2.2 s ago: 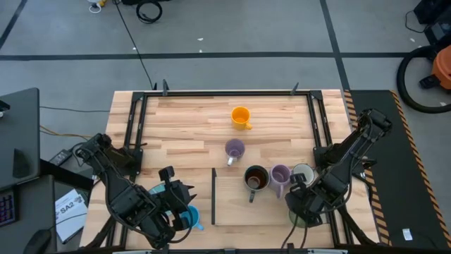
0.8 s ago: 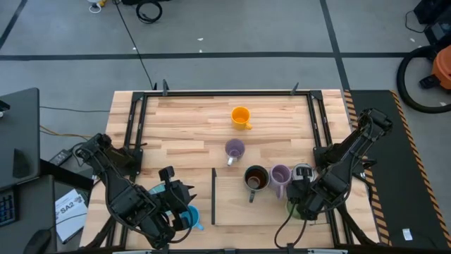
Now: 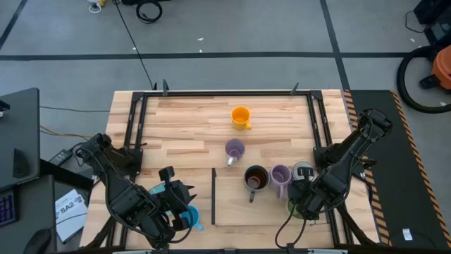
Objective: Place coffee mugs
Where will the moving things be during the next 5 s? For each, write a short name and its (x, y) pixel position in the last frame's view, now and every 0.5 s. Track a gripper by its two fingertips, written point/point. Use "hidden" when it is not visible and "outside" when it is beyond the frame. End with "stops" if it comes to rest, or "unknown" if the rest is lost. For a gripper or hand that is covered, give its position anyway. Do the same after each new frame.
robot's left gripper: (194, 188)/(196, 194) (194, 188)/(197, 194) (194, 188)/(197, 195) (195, 188)/(197, 195) (195, 188)/(197, 195) (195, 188)/(197, 195) (195, 188)/(197, 195) (195, 188)/(197, 195) (197, 182)/(199, 188) (200, 151)/(201, 157) (191, 129)/(192, 135)
robot's right gripper: (299, 199)/(298, 193) (299, 202)/(298, 196) (303, 193)/(303, 187) (303, 178)/(303, 172) (302, 173)/(302, 168) (302, 180)/(301, 174) (305, 183)/(305, 178) (307, 185)/(306, 179) (302, 175)/(302, 169) (276, 147)/(277, 142) (254, 109)/(257, 106)

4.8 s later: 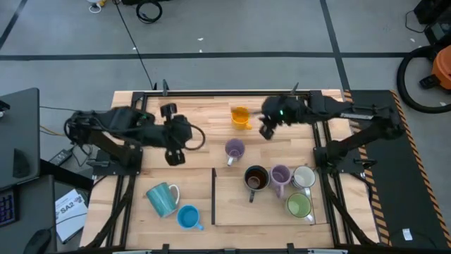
yellow mug: (241, 119) (241, 119) (241, 119) (241, 118) (242, 117) (243, 125) (249, 157) (261, 207) (270, 217) (273, 214) (274, 211)
robot's left gripper: (191, 130)/(192, 137) (194, 135)/(194, 141) (195, 144)/(195, 150) stops
robot's right gripper: (259, 119)/(262, 115) (252, 106)/(255, 103) (246, 108)/(249, 106) (246, 111)/(249, 109) (246, 112)/(246, 112) (246, 107)/(246, 106) (251, 149)/(252, 148) (265, 199)/(265, 198) (273, 212)/(273, 211) (277, 203)/(278, 202) (278, 198)/(279, 198)

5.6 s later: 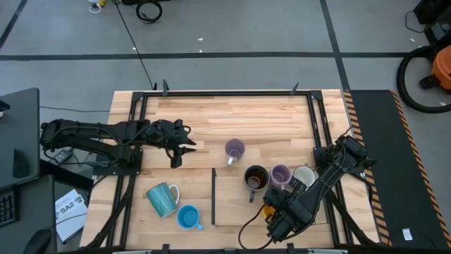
robot's left gripper: (196, 145)/(197, 150) (196, 145)/(197, 150) (196, 145)/(197, 150) (196, 145)/(197, 150) (196, 145)/(197, 150) (196, 145)/(197, 150) (196, 145)/(197, 150) (196, 145)/(197, 150) (196, 145)/(197, 150) (202, 139)/(203, 143) (222, 135)/(223, 139)
robot's right gripper: (280, 199)/(281, 199) (280, 200)/(281, 199) (277, 198)/(278, 197) (277, 198)/(278, 196) (278, 198)/(279, 197) (278, 199)/(279, 197) (277, 200)/(280, 195) (277, 199)/(281, 195) (282, 198)/(285, 194) (284, 187)/(286, 181) (282, 150)/(284, 144)

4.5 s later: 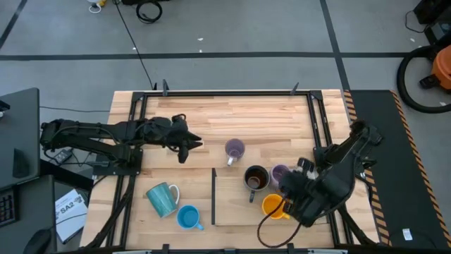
purple mug with white handle: (235, 150) (235, 150) (235, 150) (235, 150) (234, 150) (233, 150) (233, 151) (232, 158) (230, 168) (227, 174) (228, 176)
robot's left gripper: (202, 139)/(203, 143) (222, 135)/(223, 139) (228, 133)/(231, 136) (229, 135)/(231, 138) (229, 141)/(232, 144) (228, 142)/(231, 145) (229, 143)/(229, 144) (231, 145)/(231, 146) (227, 158)/(228, 159) (224, 164)/(225, 165) (226, 167)/(227, 168)
robot's right gripper: (284, 187)/(286, 181) (282, 150)/(284, 144) (284, 148)/(286, 143) (280, 152)/(281, 147) (278, 155)/(279, 150) stops

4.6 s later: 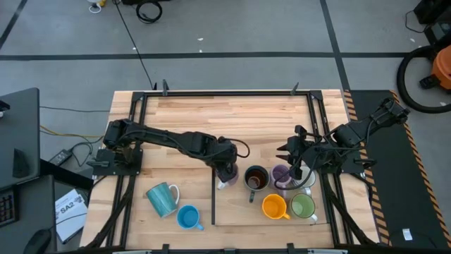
robot's left gripper: (224, 164)/(225, 165) (226, 167)/(227, 168) (227, 167)/(227, 168) (228, 168)/(229, 169) (229, 168)/(230, 169) (229, 167)/(230, 170) (228, 168)/(231, 173) (228, 166)/(230, 170) (201, 158)/(203, 163) (170, 156)/(172, 161) (151, 176)/(153, 180)

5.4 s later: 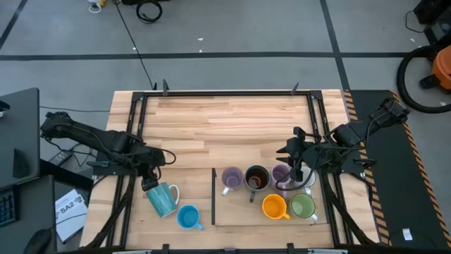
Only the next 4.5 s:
teal mug with white handle: (163, 200) (163, 200) (163, 200) (163, 200) (162, 203) (161, 207) (160, 207) (157, 207) (161, 205) (165, 203)
robot's left gripper: (155, 183)/(156, 186) (157, 184)/(158, 188) (159, 185)/(160, 188) (159, 185)/(160, 189) (160, 193)/(161, 195) (162, 193)/(163, 195) (161, 194)/(162, 195) (164, 195)/(164, 195) (167, 194)/(168, 194) (173, 190)/(174, 190)

